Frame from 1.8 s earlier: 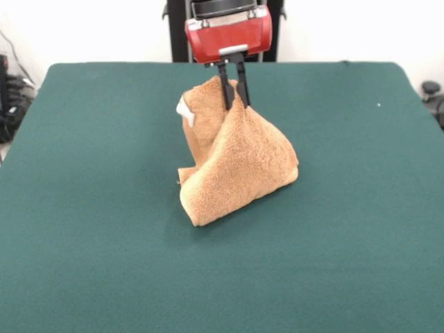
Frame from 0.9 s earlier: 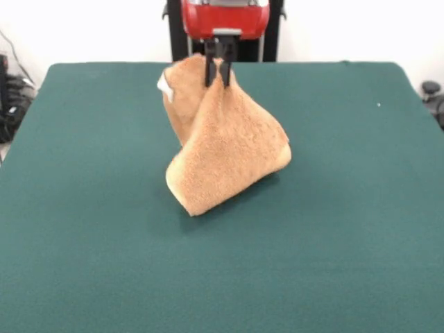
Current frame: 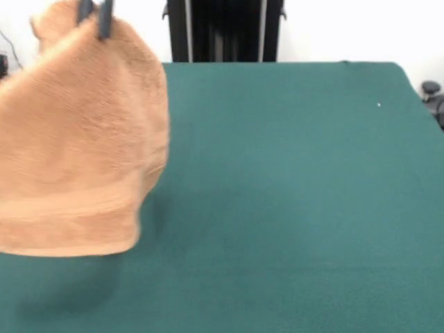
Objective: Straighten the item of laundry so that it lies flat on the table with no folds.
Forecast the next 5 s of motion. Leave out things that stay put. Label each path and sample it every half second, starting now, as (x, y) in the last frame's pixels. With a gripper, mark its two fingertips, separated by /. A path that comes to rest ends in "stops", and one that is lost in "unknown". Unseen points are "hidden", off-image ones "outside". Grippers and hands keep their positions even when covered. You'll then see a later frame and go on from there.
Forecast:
orange towel: (78, 137) (116, 150) (155, 171) (176, 215) (174, 222) (172, 181) (152, 136) (129, 126) (125, 129) stops
gripper: (99, 34)/(99, 34) outside (178, 64)/(178, 64) (151, 141)/(151, 141) (150, 160)/(150, 160) (173, 124)/(173, 124) (133, 61)/(133, 61) (104, 76)/(104, 76) (104, 97)/(100, 96) (110, 104)/(90, 99) (106, 101)/(84, 96)

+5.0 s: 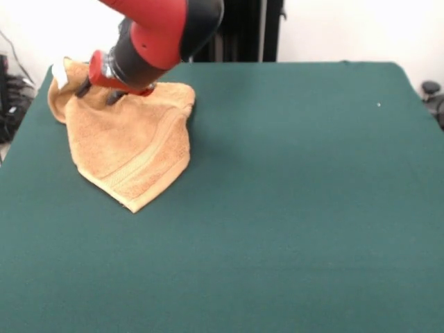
gripper: (106, 101)/(84, 96) (87, 81)/(61, 71) (77, 115)/(49, 106) (91, 133)/(61, 125) (116, 147)/(85, 141) (128, 154)/(99, 149) (139, 160)/(111, 156) (153, 174)/(127, 171) (159, 186)/(132, 182) (157, 187)/(131, 183) (151, 194)/(124, 190)

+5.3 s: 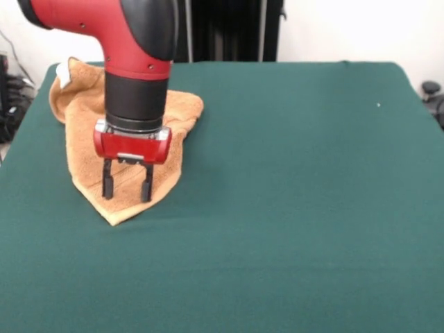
orange towel: (121, 137) (121, 138) (120, 139) (120, 138) (119, 130) (114, 140) (148, 104) (157, 45) (126, 62) (118, 87) (95, 125)
gripper: (142, 201)/(115, 198) (130, 207)/(126, 206) (127, 207)/(127, 207) (128, 203)/(128, 203) (122, 165)/(122, 165) (111, 102)/(111, 102) outside outside outside outside outside

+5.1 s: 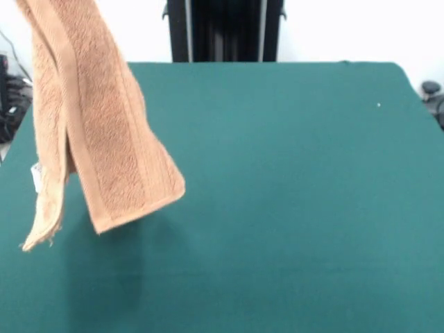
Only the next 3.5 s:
orange towel: (92, 128) (78, 139) (60, 144) (55, 144) (91, 143) (114, 146) (145, 150) (168, 166)
gripper: outside outside outside outside outside (83, 7)/(83, 7) (119, 49)/(119, 49) (155, 72)/(155, 72)

